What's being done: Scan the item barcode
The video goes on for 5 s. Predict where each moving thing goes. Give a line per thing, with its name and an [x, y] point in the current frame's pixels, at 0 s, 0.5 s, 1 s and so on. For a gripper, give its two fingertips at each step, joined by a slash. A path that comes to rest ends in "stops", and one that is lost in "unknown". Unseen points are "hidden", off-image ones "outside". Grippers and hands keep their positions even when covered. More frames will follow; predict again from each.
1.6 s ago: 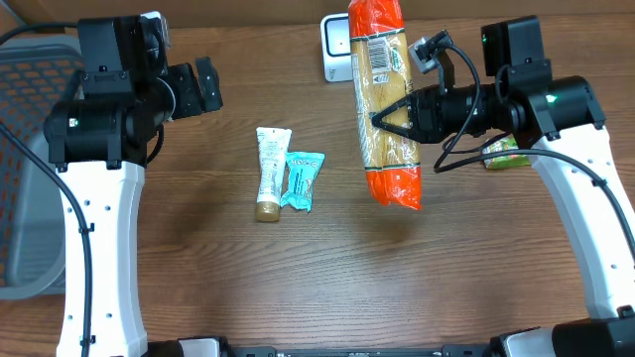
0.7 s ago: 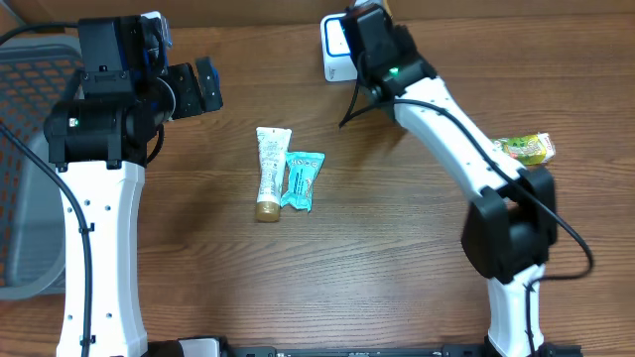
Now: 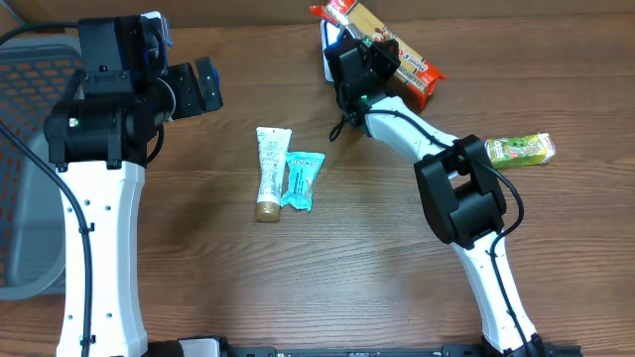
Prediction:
spaghetti pack with orange ends: [381, 46] [436, 61] [490, 77] [545, 93] [530, 118] [526, 111] stops
teal packet: [302, 180] [302, 180] [302, 180] [302, 180] [302, 180] [302, 180] [305, 181] [314, 183] [323, 185] hidden [351, 208]
robot's right gripper: [392, 49]/[395, 46] [393, 43]/[396, 40] [416, 59]/[423, 57] [523, 95]/[524, 100] [522, 111]/[525, 133] [464, 77]/[492, 104] [292, 144]/[332, 147] [294, 170]/[323, 174] [310, 175]/[311, 175] [388, 161]/[389, 161] [349, 194]/[366, 185]

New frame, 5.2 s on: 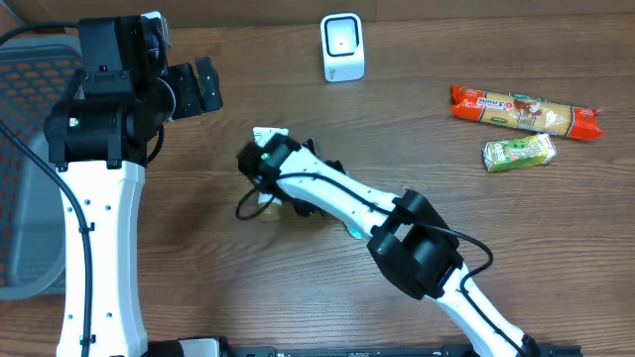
teal packet: [351, 208] [358, 205] [364, 202] [329, 173] [327, 182] [337, 188] [339, 188] [342, 190] [337, 195] [299, 173] [319, 190]
robot's right gripper: [327, 201]/[352, 187] [335, 200]/[358, 184] [362, 204]/[368, 200] [333, 185]/[335, 184] [322, 187]/[325, 188] [349, 176]/[389, 180] [301, 186]/[341, 172] [313, 206]/[338, 190] [336, 197]/[337, 197] [285, 159]/[285, 159] [323, 192]/[323, 192]

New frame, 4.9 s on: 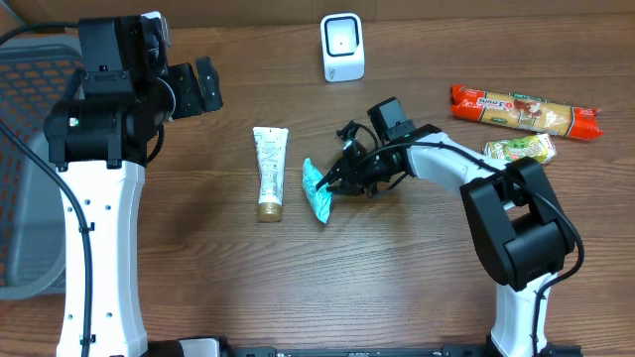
teal packet: [316, 190] [331, 187] [337, 185] [339, 187] [349, 190] [354, 190] [360, 182] [364, 177] [364, 177] [363, 177] [366, 142]
robot's right gripper: [320, 192]/[320, 192] [337, 194]/[349, 200] [373, 172]/[375, 173] [339, 188]/[339, 188] [332, 188]/[358, 191] [362, 200]/[362, 200] [373, 179]/[377, 181] [370, 167]/[395, 162] [374, 173]/[389, 157] [376, 175]/[381, 170] [377, 167]/[377, 166]

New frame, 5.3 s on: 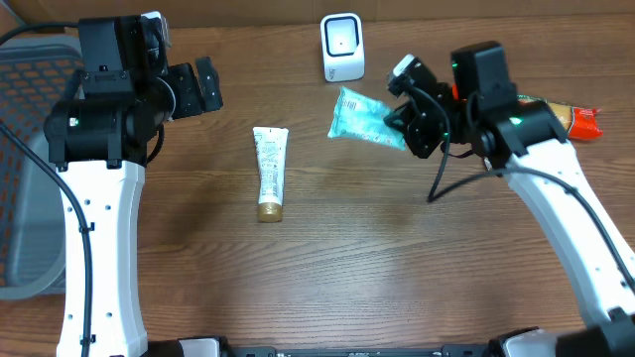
teal packet: [368, 119] [372, 92] [367, 57] [362, 23] [361, 17] [361, 19] [359, 14] [352, 10] [379, 13] [452, 85] [525, 132]
robot's right gripper: [389, 119]/[389, 118] [400, 88]/[401, 88] [408, 31]/[408, 31] [371, 19]/[371, 19] [364, 10]/[364, 10] [364, 20]/[364, 20] [364, 16]/[364, 16] [355, 13]/[355, 13] outside [479, 104]/[479, 104] [520, 114]/[539, 154]

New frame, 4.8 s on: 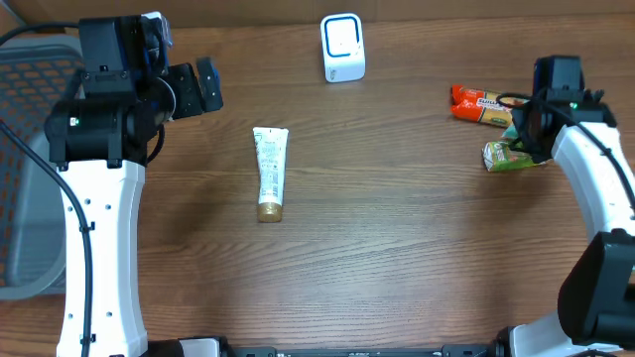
white tube with gold cap: [270, 173] [270, 173] [271, 172] [271, 172] [272, 172] [297, 157] [313, 152] [316, 169] [319, 185] stops
robot's right gripper: [531, 127]/[535, 136] [458, 76]/[496, 103] [268, 143]/[309, 134] [259, 181]/[297, 170] [277, 183]/[285, 181] [327, 165]/[353, 141] [270, 107]/[307, 101] [285, 158]/[320, 159] [326, 139]/[363, 139] [296, 197]/[334, 189] [327, 215]/[357, 212]

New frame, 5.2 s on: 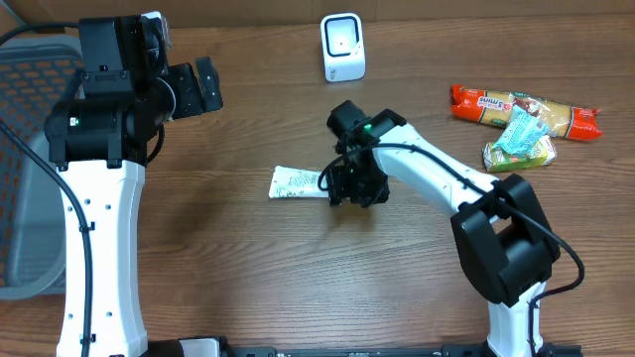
white tube with gold cap: [319, 184] [317, 168] [317, 168] [325, 172] [337, 177] [344, 177] [336, 173] [332, 169] [333, 166] [337, 167] [330, 171]
robot's right gripper: [333, 206]/[361, 204] [321, 140]/[347, 140] [310, 147]/[346, 160] [311, 166]/[337, 177] [344, 175]/[363, 179] [346, 163]/[376, 170] [330, 186]/[338, 190] [340, 177]/[341, 177] [334, 178]/[341, 174] [322, 178]/[347, 163] [332, 173]/[361, 169]

